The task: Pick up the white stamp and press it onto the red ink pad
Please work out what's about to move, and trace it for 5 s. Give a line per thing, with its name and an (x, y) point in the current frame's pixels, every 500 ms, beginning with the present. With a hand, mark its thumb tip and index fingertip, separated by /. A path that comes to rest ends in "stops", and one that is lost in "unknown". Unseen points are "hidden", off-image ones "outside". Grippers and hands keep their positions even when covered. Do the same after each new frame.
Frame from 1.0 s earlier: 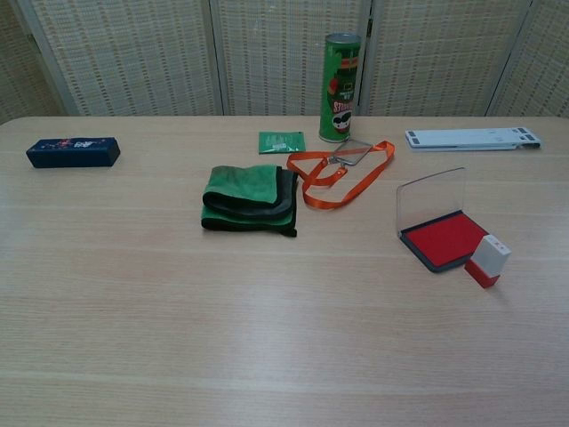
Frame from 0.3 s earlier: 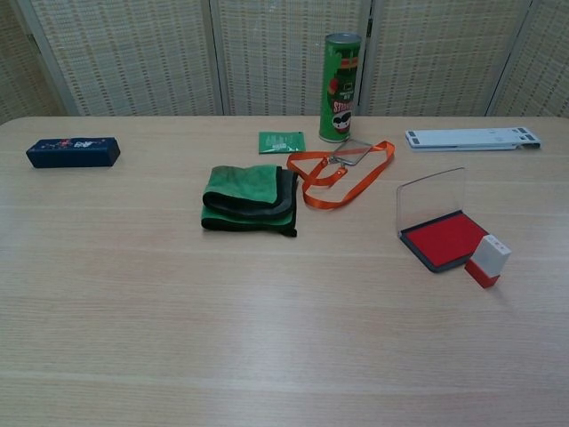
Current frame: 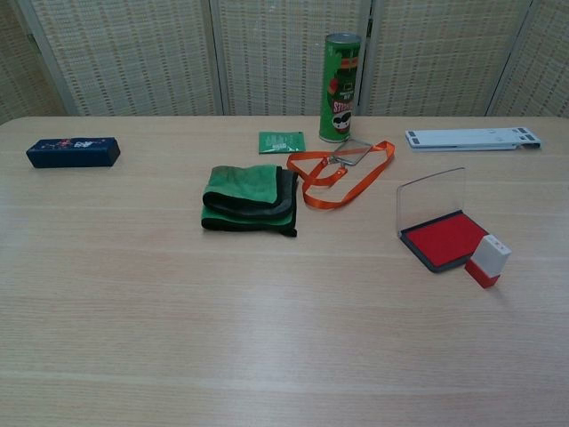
white stamp with red base: (487, 261) (487, 261) (487, 261) (487, 261) (487, 261) (488, 260) (487, 250) (491, 222) (482, 220) (463, 223) (461, 228)
five-fingered robot hand: outside (567, 264)/(503, 205) (530, 261)/(477, 214) (525, 269)/(476, 228) (514, 268)/(478, 238) (505, 263)/(481, 242) (503, 255)/(482, 234) (507, 227)/(486, 205) (497, 223)/(477, 203) (478, 225)/(460, 207) (474, 230)/(456, 212)

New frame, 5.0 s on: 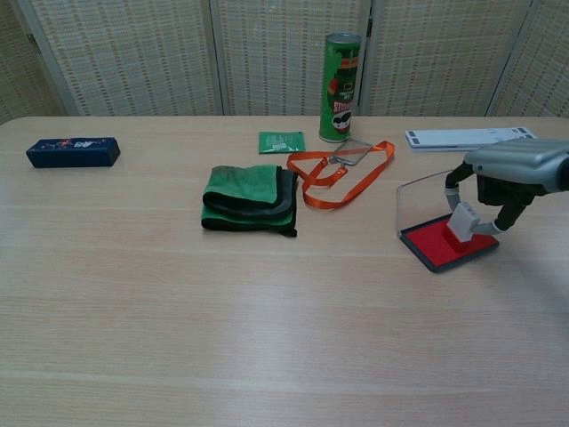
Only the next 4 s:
white stamp with red base: (461, 228) (462, 229) (464, 228) (474, 233) (483, 273) (478, 281) (480, 282) (485, 284) (485, 284)
five-fingered robot hand: (474, 230)/(456, 212) (475, 231)/(457, 213) (478, 231)/(460, 212) (490, 237)/(468, 217) (500, 276)/(473, 256) (495, 284)/(468, 263) (498, 286)/(463, 260) (519, 291)/(444, 236) (536, 277)/(445, 199)

